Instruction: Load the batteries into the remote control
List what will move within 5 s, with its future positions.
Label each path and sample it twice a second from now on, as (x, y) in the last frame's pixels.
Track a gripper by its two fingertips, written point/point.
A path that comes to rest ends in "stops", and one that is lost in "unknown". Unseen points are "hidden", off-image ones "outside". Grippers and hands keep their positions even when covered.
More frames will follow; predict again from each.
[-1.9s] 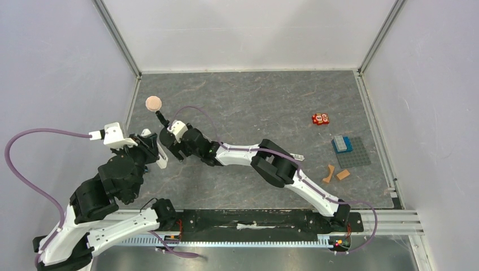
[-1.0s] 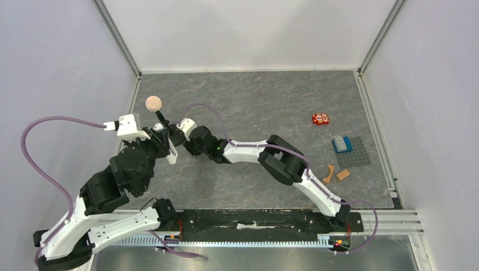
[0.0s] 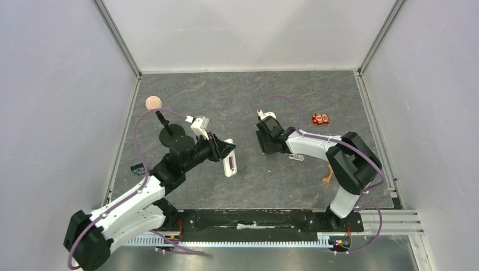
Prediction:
white remote control: (229, 158) (239, 156) (227, 145) (222, 147) (223, 149) (223, 151) (234, 143) (244, 131) (247, 127) stops
small dark battery: hidden hidden (270, 151) (270, 151) (269, 150) (268, 148) (259, 134) (253, 127) (251, 128) stops
robot's left gripper: (232, 145)/(235, 145) (247, 145)/(248, 146) (232, 132)/(234, 134) (226, 135)/(229, 136) (224, 136)/(227, 137) (225, 137)/(227, 138) (237, 132)/(239, 132) (247, 118)/(249, 117) (250, 112)/(251, 111) stops
robot's right gripper: (265, 149)/(274, 147) (265, 153)/(276, 146) (259, 146)/(273, 145) (267, 145)/(277, 148) (270, 147)/(277, 149) (271, 146)/(272, 146) (257, 125)/(258, 125) (251, 116)/(252, 116) (249, 121)/(249, 120) stops

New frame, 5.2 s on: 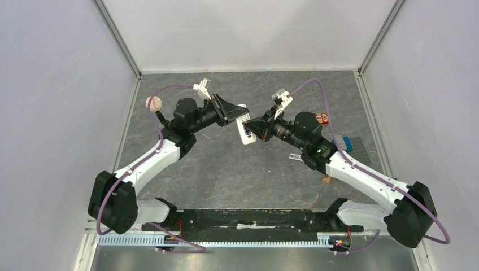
robot's right gripper: (246, 123)/(247, 122) (243, 123)/(247, 120) (243, 119)/(254, 115) (246, 118)/(259, 122) (247, 113)/(256, 124) (244, 113)/(252, 125) (244, 118)/(250, 126) (247, 122)/(250, 127) (247, 124)/(249, 126) (244, 124)/(253, 131) (242, 122)/(255, 121)

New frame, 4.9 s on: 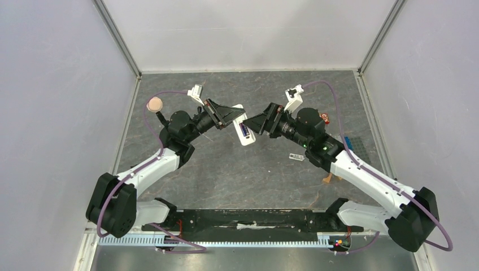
white remote control: (243, 125) (242, 126) (242, 127) (242, 127) (243, 130) (248, 154) (251, 169) stops
small dark battery: (245, 130) hidden hidden hidden hidden hidden hidden hidden hidden (257, 172) (257, 172)
robot's left gripper: (243, 111)/(244, 110) (243, 113)/(244, 112) (242, 113)/(243, 112) (242, 114)/(243, 113) (236, 119)/(242, 115) (223, 128)/(233, 125) (218, 130)/(229, 129) stops
robot's right gripper: (244, 122)/(256, 123) (228, 130)/(245, 123) (233, 128)/(252, 119) (233, 135)/(248, 127) (239, 136)/(249, 129) (251, 164)/(256, 153) (255, 178)/(257, 168) (255, 181)/(257, 169) (256, 180)/(259, 165) (276, 154)/(289, 147) (305, 154)/(311, 155)

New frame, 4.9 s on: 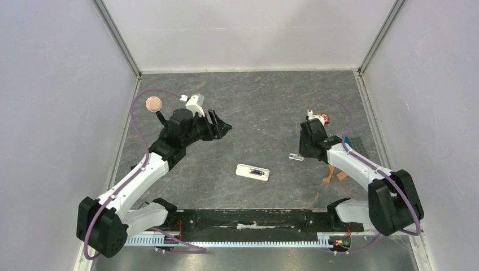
robot's right gripper: (302, 152)/(309, 152) (303, 158)/(309, 160) (300, 155)/(306, 158) (298, 153)/(304, 155) (298, 152)/(302, 154) (299, 152)/(300, 153) (298, 152)/(298, 153) (296, 152)/(296, 152) (294, 153)/(294, 153) (293, 156)/(297, 159) (288, 145)/(300, 146)

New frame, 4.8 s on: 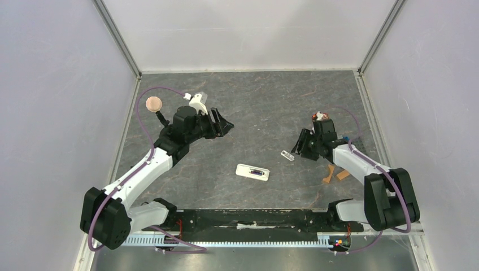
white battery cover: (287, 156) (287, 156) (287, 156) (285, 155) (280, 153) (263, 152) (259, 155) hidden hidden hidden hidden
robot's left gripper: (222, 126)/(232, 125) (221, 127)/(234, 126) (222, 128)/(235, 126) (224, 126)/(237, 124) (226, 125)/(238, 124) (227, 123)/(238, 123) (235, 130)/(243, 132) (225, 139)/(235, 138) (216, 144)/(228, 142) (210, 144)/(222, 141) (209, 144)/(221, 141)
robot's right gripper: (292, 151)/(301, 155) (282, 149)/(294, 145) (284, 157)/(294, 151) (287, 159)/(291, 157) (280, 158)/(284, 155) (263, 156)/(266, 152) (259, 159)/(261, 155) (261, 166)/(262, 161) (257, 172)/(258, 168) stops

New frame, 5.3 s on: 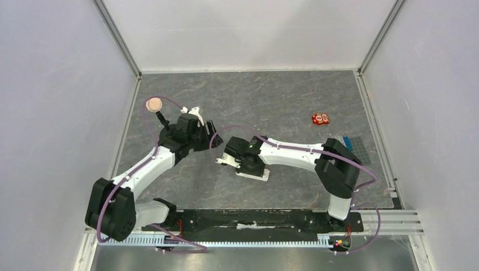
robot's left gripper: (209, 144)/(221, 141) (209, 144)/(221, 141) (209, 144)/(221, 141) (209, 144)/(221, 141) (213, 144)/(225, 142) (219, 158)/(229, 156) (222, 159)/(233, 157) (218, 145)/(230, 144) (229, 158)/(241, 161) (228, 168)/(239, 170) (231, 168)/(242, 169)
robot's right gripper: (260, 173)/(261, 169) (260, 173)/(261, 169) (259, 175)/(260, 170) (259, 177)/(261, 167) (261, 165)/(270, 155) (264, 168)/(276, 167) (261, 165)/(272, 166) (259, 163)/(270, 164) (260, 165)/(269, 166) (259, 168)/(268, 169) (260, 170)/(268, 172)

